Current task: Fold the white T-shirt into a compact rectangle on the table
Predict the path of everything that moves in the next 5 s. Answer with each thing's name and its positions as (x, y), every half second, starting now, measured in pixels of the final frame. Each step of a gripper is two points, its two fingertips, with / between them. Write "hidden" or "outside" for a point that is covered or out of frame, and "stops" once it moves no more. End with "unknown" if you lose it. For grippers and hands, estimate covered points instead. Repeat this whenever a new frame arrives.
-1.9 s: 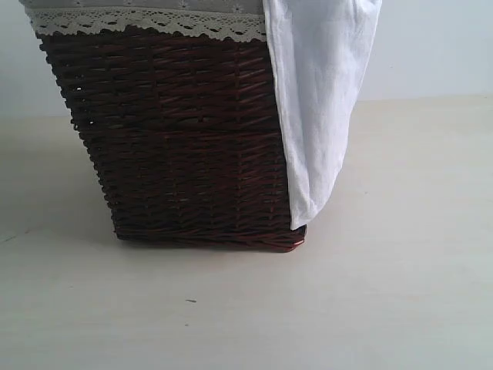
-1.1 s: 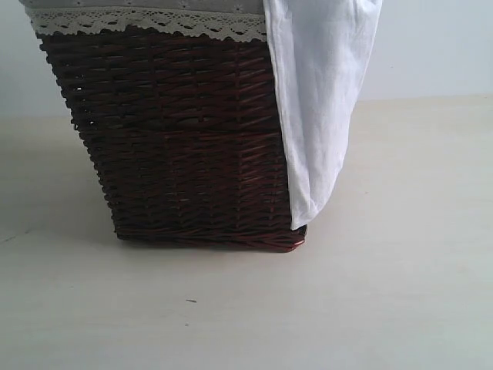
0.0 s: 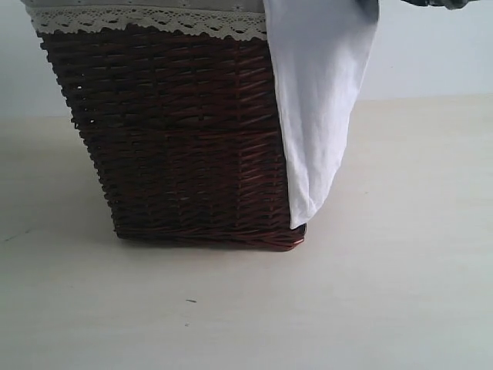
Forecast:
white T-shirt with red lettering: (317, 87) (420, 59) (310, 14) (428, 19) (413, 109) (347, 216) (270, 277) (266, 231) (263, 179) (258, 177) (123, 154)
dark brown wicker basket: (194, 116) (223, 123) (236, 129) (237, 129) (237, 129) (237, 129) (237, 126) (227, 86) (234, 79) stops
robot's right gripper: outside outside outside outside outside outside (272, 109)/(273, 108) (266, 66)/(267, 65) (268, 31)/(269, 31) (238, 40)/(239, 40) outside

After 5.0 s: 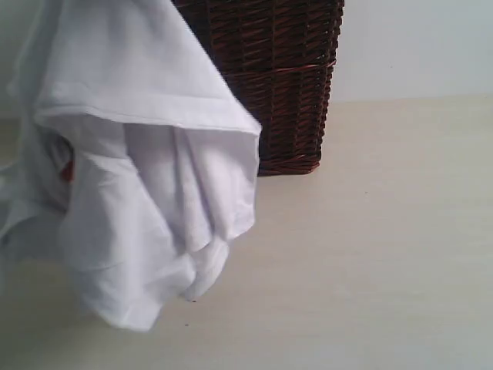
white T-shirt with red lettering: (123, 154) (130, 234) (132, 266) (132, 266) (132, 266) (132, 266) (132, 266) (132, 266) (142, 272) (161, 284) (181, 297)
robot's left gripper: outside outside outside outside outside (58, 234)/(97, 241) (99, 241)/(133, 249) (98, 247)/(133, 256) (128, 261)/(130, 262) outside (148, 292)/(189, 316)
robot's right gripper: outside (259, 190)/(281, 165) (168, 261)/(190, 220) (178, 251)/(200, 212) (223, 224)/(245, 189) (255, 227)/(277, 195) (266, 231)/(290, 204) (264, 230)/(288, 203) (264, 230)/(287, 203) (285, 136)/(313, 106) (289, 144)/(317, 114)

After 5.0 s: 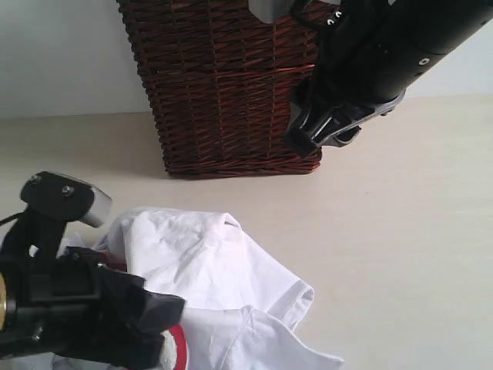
white T-shirt with red lettering: (181, 297) (181, 297) (179, 297) (208, 300) (225, 302) (220, 302) (214, 301) (208, 301) (198, 306) (196, 314) (185, 314)
robot's left gripper: (148, 292)/(189, 316) (121, 303)/(161, 325) (172, 341)/outside (256, 285)/(295, 318) (162, 340)/outside (154, 321)/(185, 346) (152, 336)/(154, 338) (83, 252)/(86, 254) (8, 290)/(9, 294) outside outside
robot's right gripper: (289, 144)/(317, 114) (285, 148)/(313, 119) (282, 150)/(311, 122) (282, 152)/(311, 123) (285, 156)/(314, 127) (288, 165)/(317, 136) (286, 162)/(315, 133) (286, 162)/(315, 133) (289, 165)/(318, 136) (297, 187)/(324, 159) (270, 274)/(271, 273)

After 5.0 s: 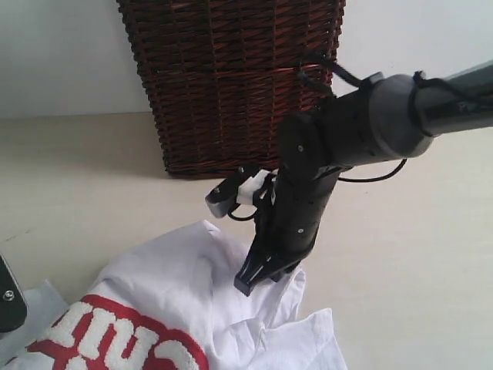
white T-shirt with red lettering: (185, 314) (223, 304) (217, 303) (211, 302) (208, 300) (191, 285) (188, 281) (191, 280) (189, 278) (169, 274) (166, 274)
robot's left gripper: outside (86, 358)/outside (53, 363)/(56, 365) (38, 301)/(66, 304) (48, 317)/(49, 317) (74, 219)/(74, 219) (81, 164)/(81, 164) (105, 200)/(105, 200) outside outside outside
robot's right gripper: (270, 274)/(271, 273) (329, 239)/(329, 239) (330, 206)/(330, 206) (303, 145)/(303, 145) (301, 155)/(302, 155) (298, 150)/(299, 150) (298, 149)/(298, 149) (336, 86)/(337, 86) (372, 67)/(372, 67) (371, 70)/(371, 70) (364, 161)/(364, 161)

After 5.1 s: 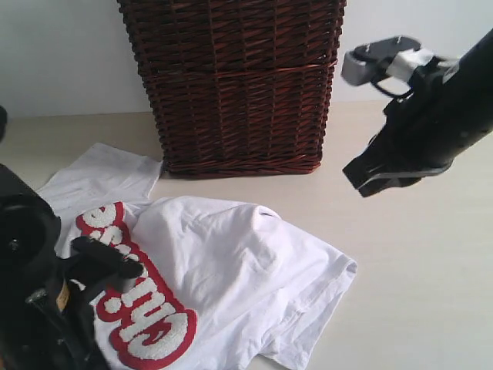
white T-shirt with red lettering: (166, 274) (158, 276) (140, 277) (139, 277) (137, 280) (121, 278) (85, 275) (69, 280) (66, 282) (67, 283) (113, 282)
robot's left gripper: outside outside outside (173, 244)/(216, 251) (236, 279)/(259, 285) (220, 280)/(223, 281) outside outside (94, 250)/(117, 271) (131, 296)/(142, 337) (225, 226)/(227, 229)
robot's right gripper: (359, 187)/(359, 187) (343, 186)/(356, 180) (337, 189)/(350, 183) (305, 166)/(316, 160) (317, 140)/(328, 133) (317, 140)/(328, 134) (317, 141)/(329, 134) (315, 150)/(326, 144) stops

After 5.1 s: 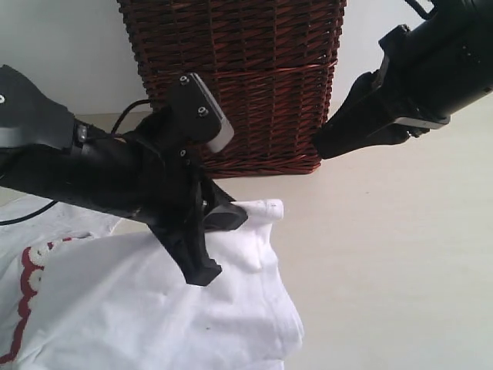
white T-shirt with red lettering: (127, 281) (122, 288) (117, 294) (116, 297) (116, 297) (129, 297) (156, 293) (192, 276) (189, 270) (186, 268) (176, 261)
robot's left gripper: (242, 215)/(243, 217) (238, 300)/(240, 307) outside (186, 217)/(197, 255) (163, 174)/(181, 204) (163, 174)/(181, 204) (159, 205)/(177, 235) (153, 234)/(172, 265) (92, 183)/(100, 185) (121, 190)/(121, 190) (58, 178)/(59, 178)
robot's right gripper: (315, 147)/(327, 140) (316, 147)/(327, 141) (328, 243)/(338, 233) (338, 343)/(352, 328) outside/(343, 364) outside (376, 273)/(377, 271) (372, 113)/(373, 112) (339, 117)/(363, 96) (334, 103)/(361, 83) (324, 97)/(351, 78)

